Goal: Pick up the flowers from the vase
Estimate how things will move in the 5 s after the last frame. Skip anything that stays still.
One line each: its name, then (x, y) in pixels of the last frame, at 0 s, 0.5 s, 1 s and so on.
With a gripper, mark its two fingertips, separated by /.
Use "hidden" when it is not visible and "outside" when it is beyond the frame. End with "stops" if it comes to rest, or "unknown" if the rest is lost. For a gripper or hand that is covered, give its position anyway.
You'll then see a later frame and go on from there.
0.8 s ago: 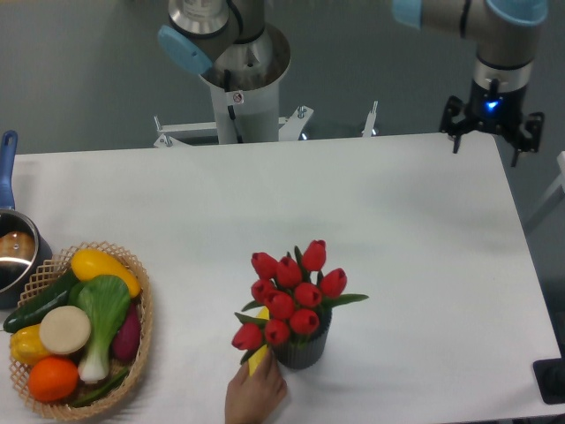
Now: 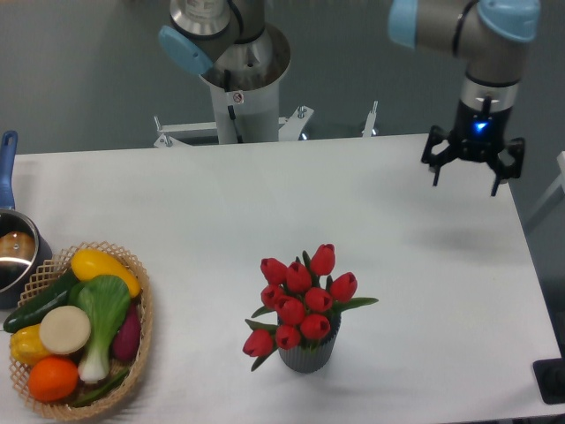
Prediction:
red tulip bouquet: (302, 304) (302, 304) (302, 304) (302, 304) (301, 304) (301, 305) (308, 302) (342, 288) (376, 275) (389, 268) (414, 258)
dark gray ribbed vase: (308, 332) (308, 332) (308, 332) (308, 332) (308, 330) (309, 329) (309, 327) (307, 323) (307, 318) (306, 313) (306, 310)
gripper: (491, 193)/(438, 183) (452, 220)/(396, 208) (390, 276)/(337, 251) (362, 311)/(312, 275) (341, 324)/(294, 285) (311, 312)/(309, 310) (314, 299)/(314, 299) (331, 283)/(331, 283) (374, 266)/(374, 266) (383, 262)/(383, 262) (379, 255)/(379, 255)

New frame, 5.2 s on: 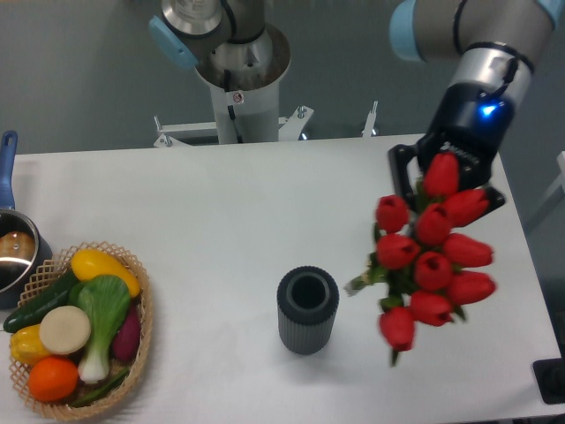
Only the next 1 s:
red tulip bouquet: (426, 254) (502, 252) (534, 247)
gripper: (403, 251)/(403, 251) (503, 249)/(503, 249) (546, 230)/(546, 230)

